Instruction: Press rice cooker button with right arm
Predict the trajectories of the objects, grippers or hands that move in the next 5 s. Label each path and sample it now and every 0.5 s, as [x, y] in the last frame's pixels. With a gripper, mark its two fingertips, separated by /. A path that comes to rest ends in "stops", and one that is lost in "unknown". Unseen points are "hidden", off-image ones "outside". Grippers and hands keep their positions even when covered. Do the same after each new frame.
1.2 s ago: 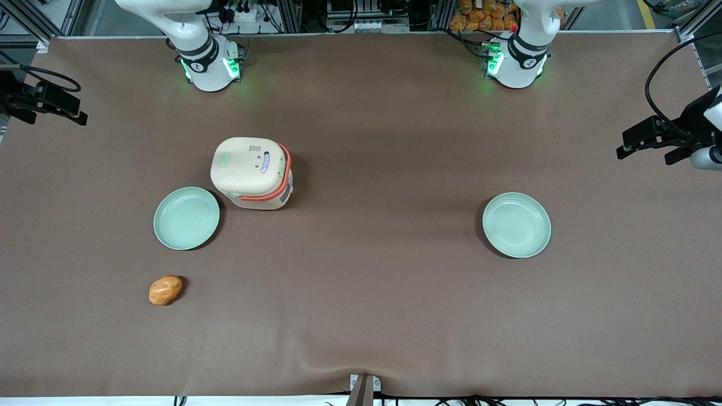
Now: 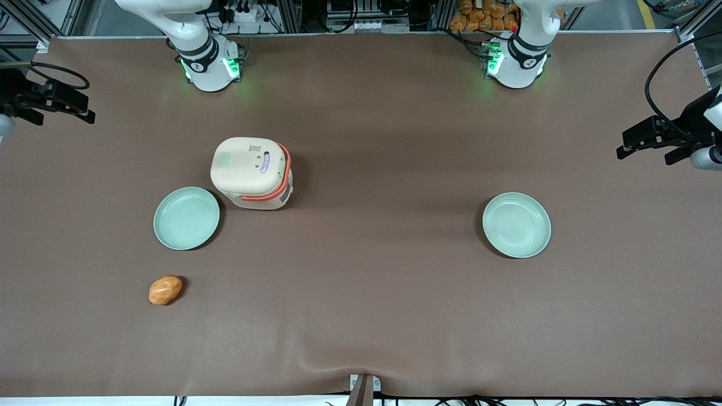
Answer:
gripper: [46, 121]/[93, 119] [67, 127]/[113, 123] [130, 140]/[144, 137] [173, 147]/[174, 147] [195, 163]/[195, 163] [211, 163]/[212, 163] [222, 163]/[222, 163] [223, 163]/[223, 163] [222, 161]/[223, 161] [222, 160]/[222, 160] [216, 162]/[220, 162]

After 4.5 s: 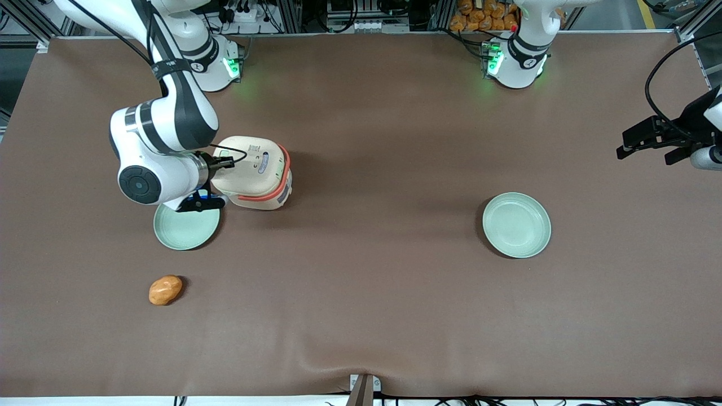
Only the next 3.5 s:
gripper: [222, 160]/[222, 160] [217, 161]/[220, 161] [182, 170]/[211, 166] [133, 166]/[174, 161] [70, 139]/[117, 138] [31, 117]/[81, 117] [9, 112]/[59, 111] [15, 109]/[64, 107]

